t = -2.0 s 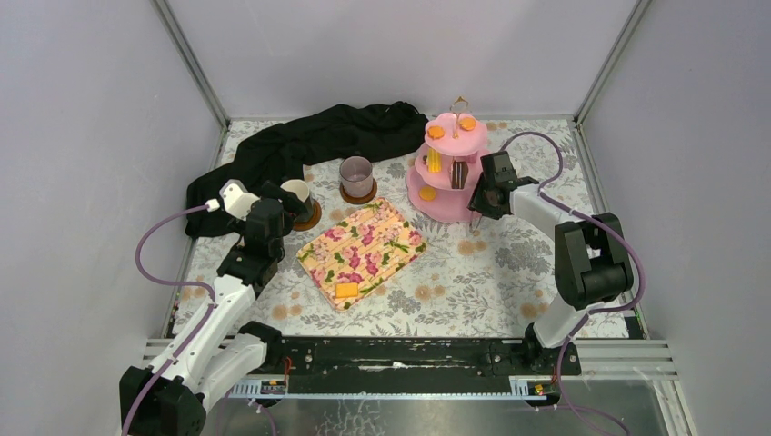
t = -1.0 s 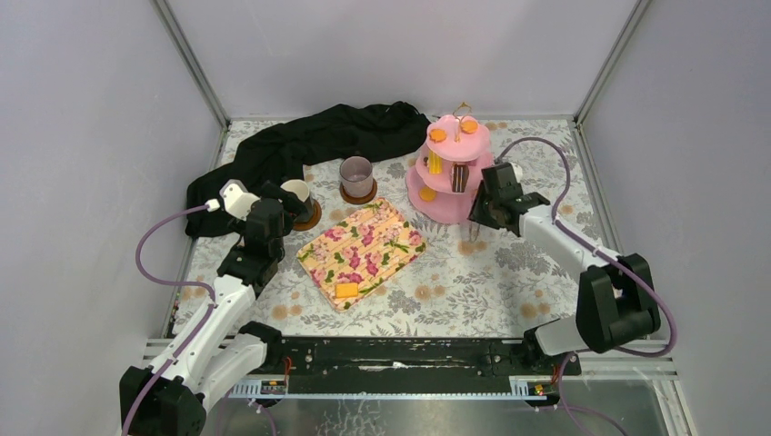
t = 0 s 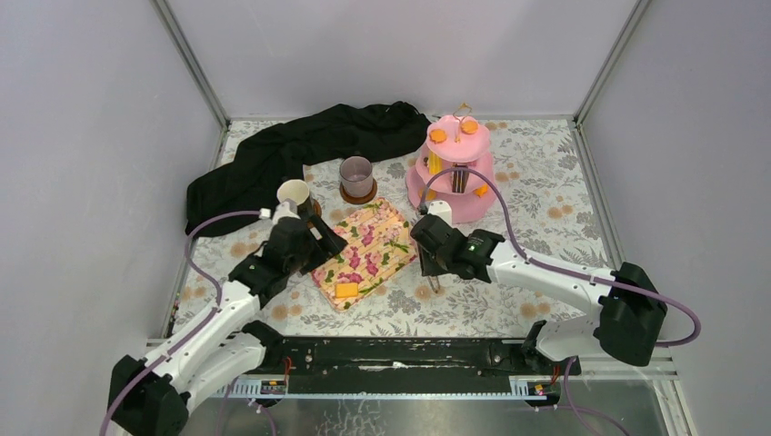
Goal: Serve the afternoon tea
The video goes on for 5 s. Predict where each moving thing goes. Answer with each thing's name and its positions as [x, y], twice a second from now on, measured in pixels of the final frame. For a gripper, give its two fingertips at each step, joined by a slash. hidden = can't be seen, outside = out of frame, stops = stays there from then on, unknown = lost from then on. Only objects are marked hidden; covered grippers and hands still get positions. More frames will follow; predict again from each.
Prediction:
pink serving tongs: [429, 270] [424, 277] [410, 291] [383, 306] [375, 307] [377, 309] [375, 308] [372, 303] [366, 298] [369, 292] [373, 284]
robot's left gripper: [324, 256]/[346, 242] [344, 273]/[356, 269] [323, 257]/[338, 246] [297, 240]/[315, 218] [284, 236]/[301, 211] [280, 236]/[297, 209] [277, 235]/[292, 208] [275, 234]/[290, 207] stops
robot's right gripper: [422, 265]/[432, 263] [422, 268]/[430, 267] [402, 289]/[409, 285] [374, 307]/[381, 300] [369, 311]/[377, 301] [370, 313]/[380, 302] [368, 312]/[377, 300] [370, 305]/[378, 293] [368, 302]/[377, 289] [372, 289]/[381, 278] [371, 288]/[381, 278]

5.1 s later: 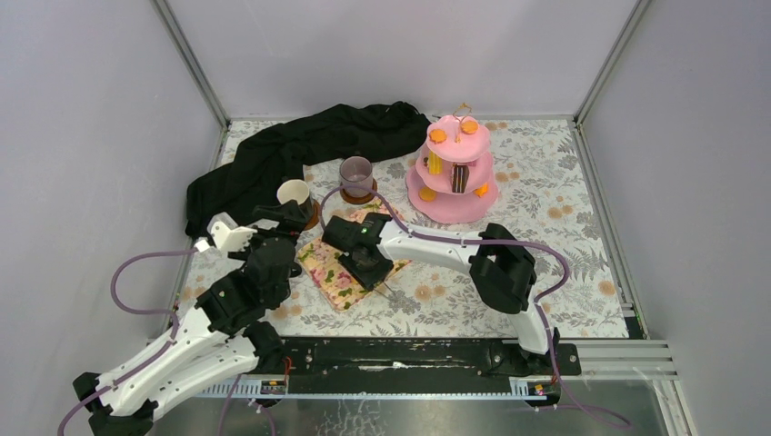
pink serving tongs: [373, 283] [377, 293] [379, 301] [383, 301] [387, 292] [419, 271] [440, 251] [451, 238] [454, 231] stops
robot's left gripper: [275, 228]/[294, 202] [277, 224]/[300, 200] [277, 222]/[301, 199] [279, 218]/[303, 194] [278, 216]/[302, 192] [281, 211]/[307, 188] [285, 209]/[315, 189] stops
robot's right gripper: [371, 289]/[381, 279] [370, 295]/[382, 286] [373, 302]/[385, 294] [378, 303]/[387, 298] [378, 289]/[388, 284] [413, 265]/[424, 263] [435, 245]/[445, 245] [448, 237]/[458, 237] [449, 229]/[459, 229] stops

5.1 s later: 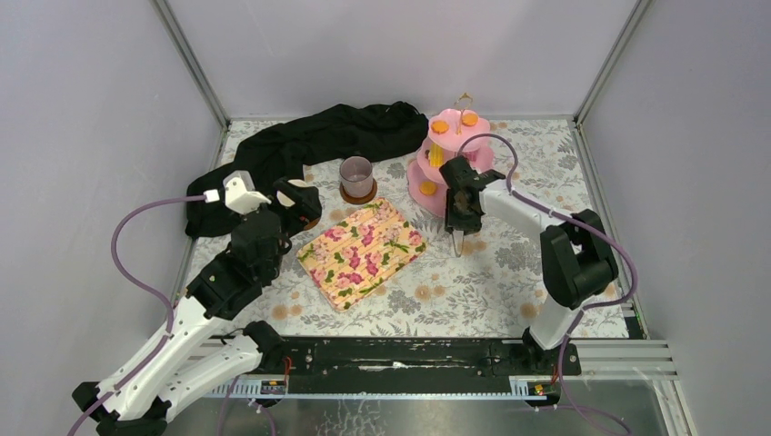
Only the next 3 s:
pink serving tongs: [458, 232] [436, 244] [408, 251] [376, 254] [359, 253] stops
robot's left gripper: [285, 207]/[314, 188] [285, 210]/[315, 191] [282, 207]/[313, 187] [273, 203]/[302, 181] [267, 191]/[295, 167] [259, 173]/[287, 146] [239, 188]/[261, 160]
robot's right gripper: [451, 232]/[464, 233] [440, 235]/[453, 235] [384, 249]/[396, 245] [360, 260]/[374, 254] [357, 257]/[380, 248] [426, 195]/[460, 194] [574, 178]/[604, 199]

